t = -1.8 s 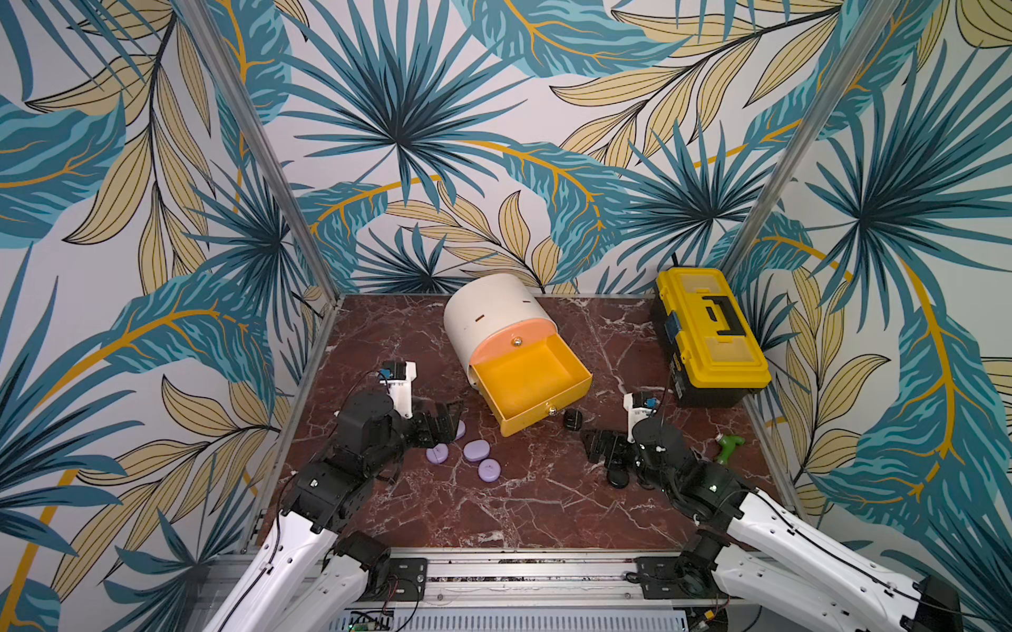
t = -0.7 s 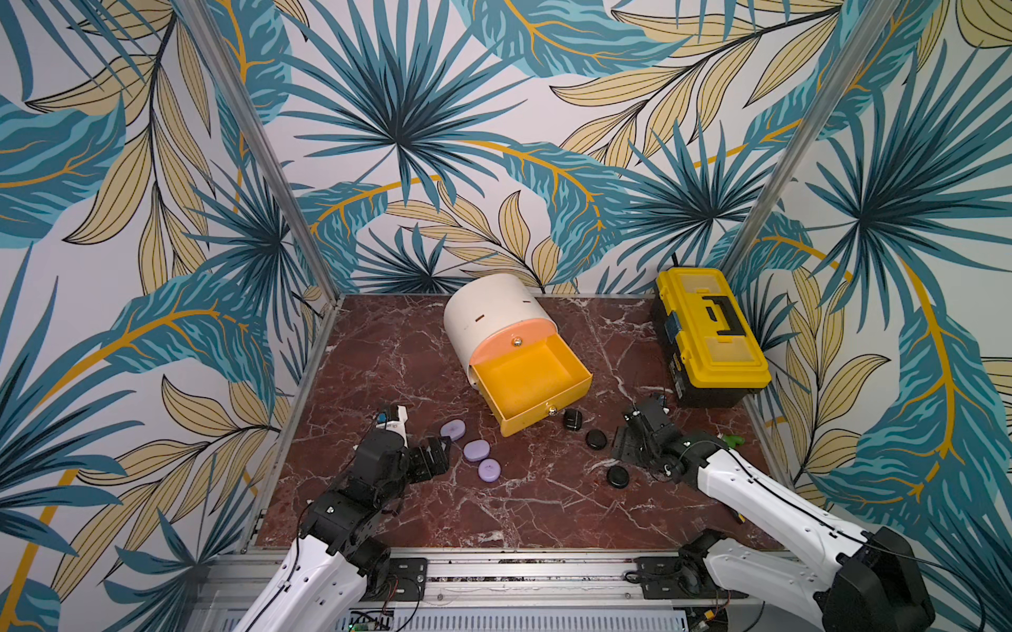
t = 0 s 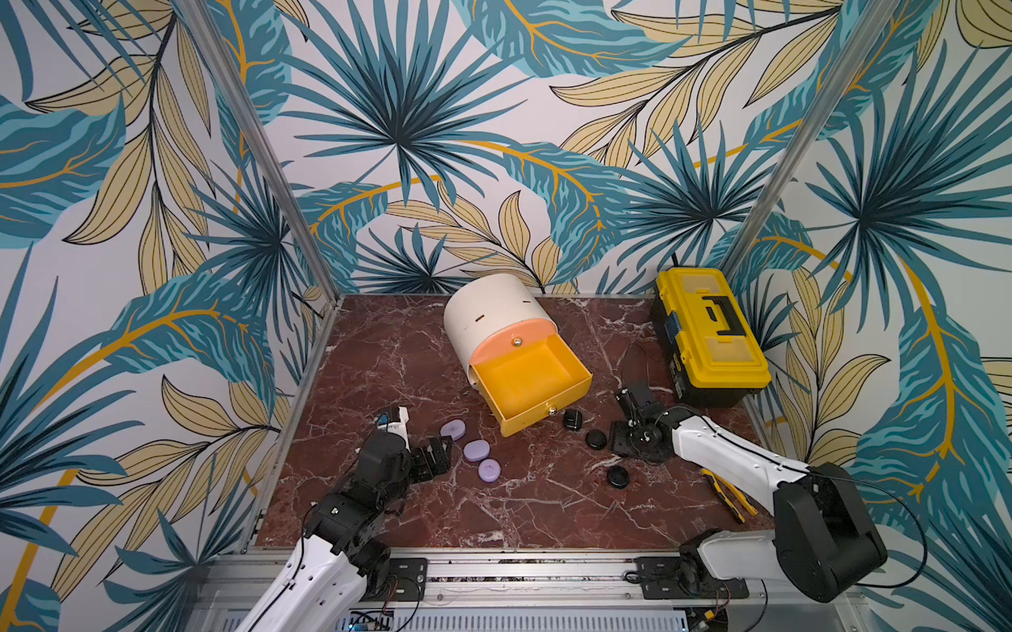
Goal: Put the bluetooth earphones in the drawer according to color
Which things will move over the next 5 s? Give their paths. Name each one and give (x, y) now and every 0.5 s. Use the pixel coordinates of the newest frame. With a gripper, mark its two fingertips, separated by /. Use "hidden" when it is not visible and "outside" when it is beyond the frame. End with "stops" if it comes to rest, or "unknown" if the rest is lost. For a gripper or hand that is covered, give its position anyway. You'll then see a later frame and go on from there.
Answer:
left gripper: (451, 439)/(449, 466) (452, 438)/(450, 466) (453, 438)/(451, 466) (456, 437)/(453, 465) (459, 436)/(455, 465) (460, 437)/(455, 466) (459, 441)/(454, 469) (473, 450)/(465, 480) (511, 463)/(501, 496) (591, 471)/(582, 509) (653, 471)/(640, 504)
right gripper: (615, 423)/(613, 453) (614, 425)/(613, 451) (606, 421)/(607, 443) (570, 392)/(572, 414) (534, 363)/(538, 385) (526, 356)/(531, 380) (525, 354)/(531, 381) (561, 363)/(566, 395) (620, 390)/(618, 422) (644, 390)/(639, 417) (677, 395)/(666, 423)

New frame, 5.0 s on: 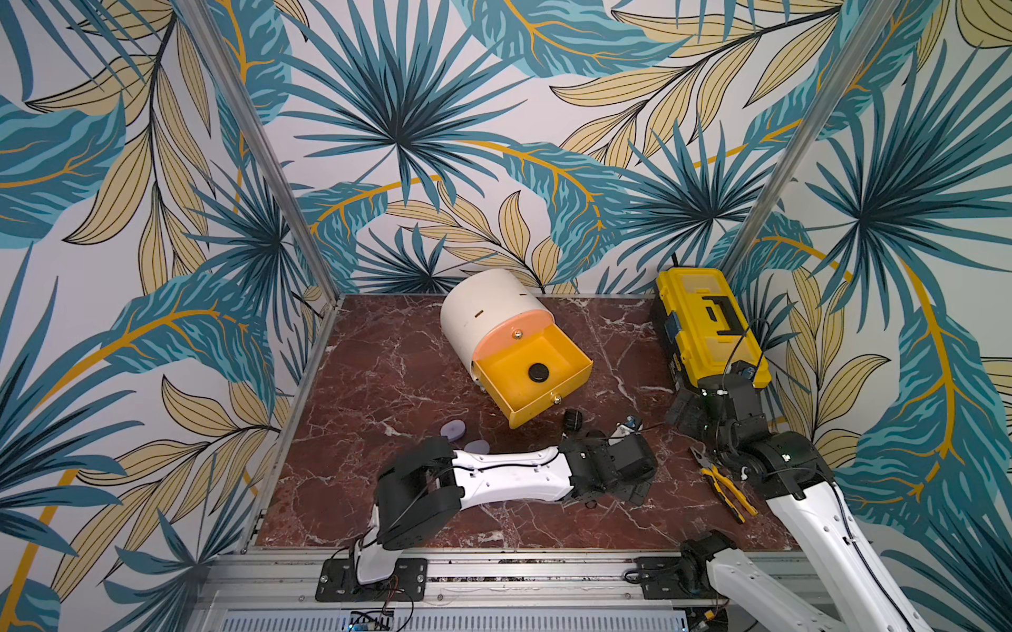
left gripper: (653, 471)/(640, 504) (636, 469)/(621, 495) (632, 469)/(621, 491) (648, 453)/(636, 479) (606, 414)/(593, 438) (544, 374)/(530, 398) (536, 384)/(519, 404) (539, 381)/(516, 406) (542, 363)/(533, 398) (493, 409)/(489, 444) (479, 423)/(476, 460)
right gripper: (677, 395)/(666, 423) (685, 397)/(672, 425) (681, 395)/(669, 425) (677, 400)/(667, 431) (653, 408)/(648, 438) (621, 412)/(617, 442) (609, 416)/(606, 446) (596, 419)/(593, 447) stops

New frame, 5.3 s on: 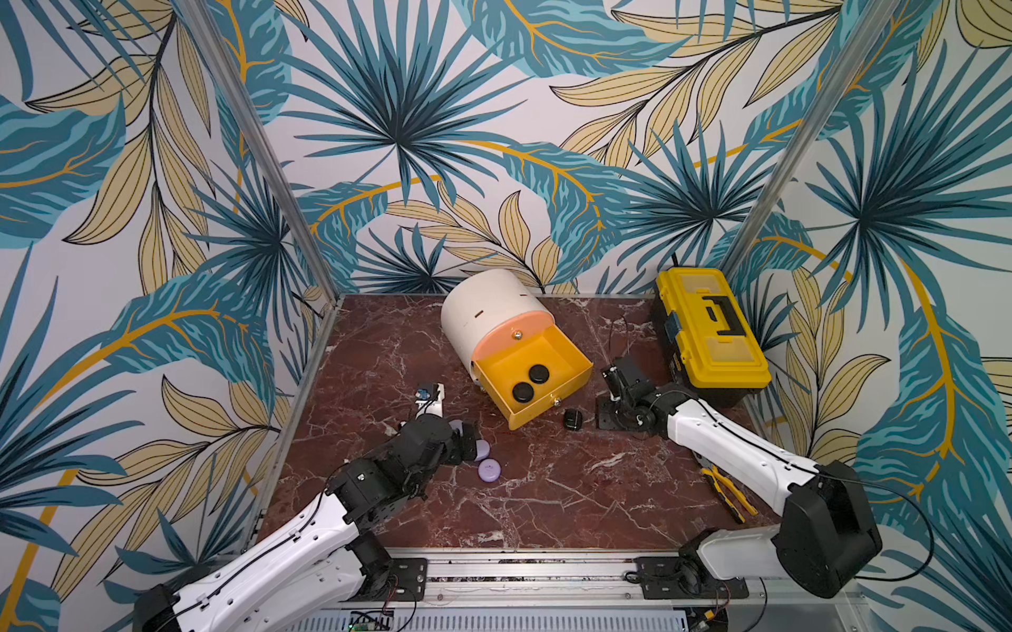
right gripper: (596, 403)/(598, 428) (584, 359)/(587, 386) (538, 358)/(544, 381) (517, 357)/(524, 378) (521, 349)/(527, 375) (550, 361)/(556, 392) (571, 390)/(574, 421) (576, 414)/(579, 444) (566, 412)/(571, 444) stops

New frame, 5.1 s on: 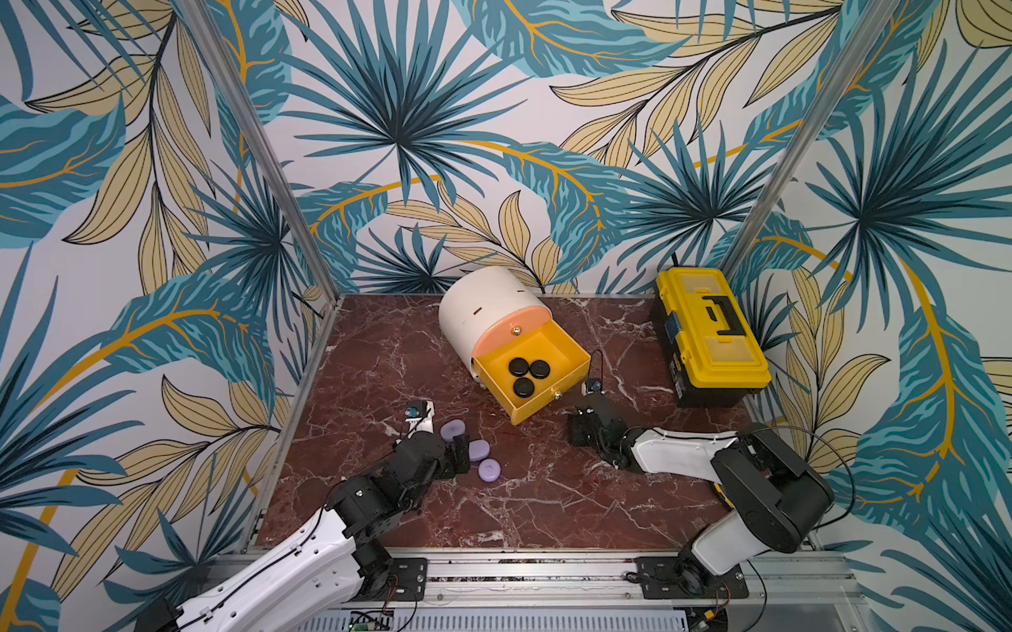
round black earphone case: (539, 368) (539, 368) (539, 368) (539, 368) (539, 368) (539, 370) (539, 371) (539, 371) (539, 371) (535, 369) (522, 353)
round black earphone case: (523, 387) (523, 387) (523, 387) (523, 387) (523, 387) (523, 387) (523, 387) (523, 387) (523, 387) (518, 383) (506, 366)
round black earphone case: (519, 367) (519, 367) (519, 367) (519, 367) (519, 367) (519, 367) (519, 367) (519, 367) (519, 367) (515, 363) (504, 348)
squarish black earphone case: (576, 422) (585, 412) (576, 368) (545, 348) (538, 352) (540, 351) (541, 351) (541, 351) (541, 351) (540, 349) (528, 337)
yellow drawer: (533, 370) (533, 370) (533, 370) (533, 370) (533, 370) (533, 370) (533, 370) (533, 370) (533, 370) (527, 366) (514, 350)
left gripper: (468, 434)/(468, 469) (466, 434)/(466, 469) (466, 434)/(466, 469) (467, 434)/(467, 469) (468, 434)/(468, 469) (467, 423)/(468, 457) (464, 379)/(465, 414) (474, 302)/(474, 335) (482, 278)/(481, 308) stops
right gripper: (569, 417)/(571, 442) (579, 404)/(582, 431) (569, 358)/(574, 387) (539, 339)/(545, 366) (528, 343)/(533, 368) (536, 337)/(540, 367) (551, 354)/(557, 384) (564, 400)/(574, 423) (559, 404)/(570, 426) (545, 397)/(558, 416) (528, 372)/(541, 391)

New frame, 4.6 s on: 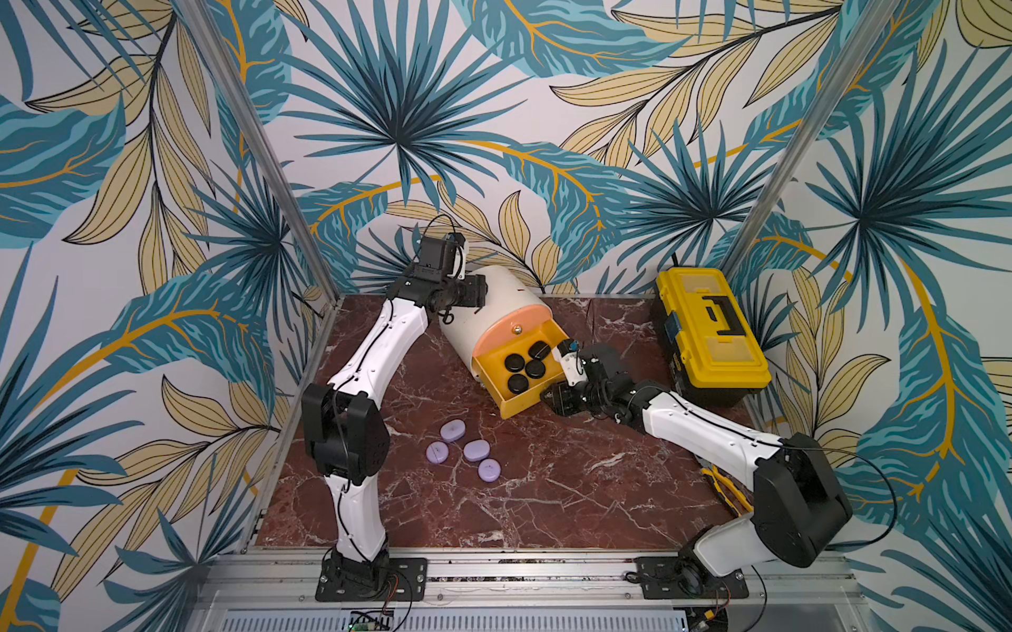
round black earphone case: (534, 368) (519, 349) (512, 341) (512, 341) hidden hidden hidden hidden hidden hidden hidden
round black earphone case: (517, 382) (503, 362) (495, 352) (495, 352) hidden hidden hidden hidden hidden hidden hidden
round black earphone case: (514, 362) (501, 344) hidden hidden hidden hidden hidden hidden hidden hidden hidden
squarish black earphone case: (539, 349) (525, 333) hidden hidden hidden hidden hidden hidden hidden hidden hidden
white rounded drawer cabinet: (495, 321) (495, 321) (495, 321) (495, 321) (495, 321) (495, 321) (495, 321) (495, 321) (498, 321) (516, 329) (530, 335)
yellow drawer: (525, 365) (511, 346) (504, 338) (504, 337) (501, 331) (498, 327) (498, 327) (498, 327) (501, 327) (517, 335) (531, 341)
grey-green drawer: hidden hidden hidden hidden (500, 348) (500, 348) (500, 348) (500, 348) (503, 348) (519, 355) (531, 362)
left gripper: (485, 276)/(484, 305) (485, 276)/(484, 307) (485, 280)/(484, 310) (485, 280)/(484, 310) (485, 281)/(484, 311) (482, 284)/(480, 315) (464, 284)/(465, 315) (454, 288)/(459, 313) (471, 291)/(465, 313) (493, 300)/(485, 321) (511, 322)/(500, 344)
right gripper: (542, 395)/(555, 414) (525, 367)/(538, 386) (523, 363)/(536, 384) (531, 352)/(541, 370) (523, 344)/(533, 362) (528, 338)/(537, 356) (544, 301)/(554, 321) (538, 275)/(549, 292) (530, 283)/(544, 297) (546, 295)/(558, 308) (571, 302)/(582, 316)

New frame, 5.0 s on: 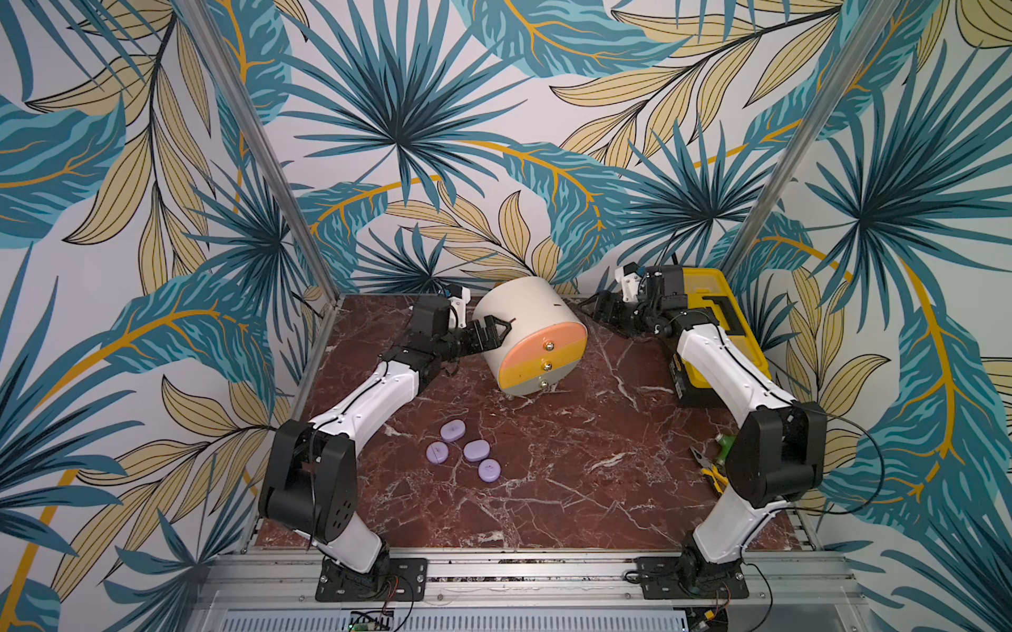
grey-green drawer: (531, 362) (537, 359) (539, 359) (539, 359) (539, 357) (539, 357) (543, 363) (550, 374) (557, 386) stops
left gripper: (511, 322)/(500, 344) (516, 314)/(504, 335) (517, 313)/(504, 333) (517, 313)/(504, 333) (516, 313)/(503, 333) (514, 316)/(501, 336) (510, 322)/(498, 342) (504, 330)/(493, 350) (496, 342)/(485, 362) (483, 363)/(477, 384) (473, 389)/(468, 411)
right gripper: (571, 302)/(582, 316) (587, 361)/(600, 378) (572, 379)/(585, 397) (550, 381)/(561, 397) (546, 377)/(556, 391) (546, 376)/(554, 387) (551, 383)/(558, 393) (558, 396)/(564, 405) (568, 409)/(574, 418) (576, 413)/(581, 426) (577, 416)/(585, 438)

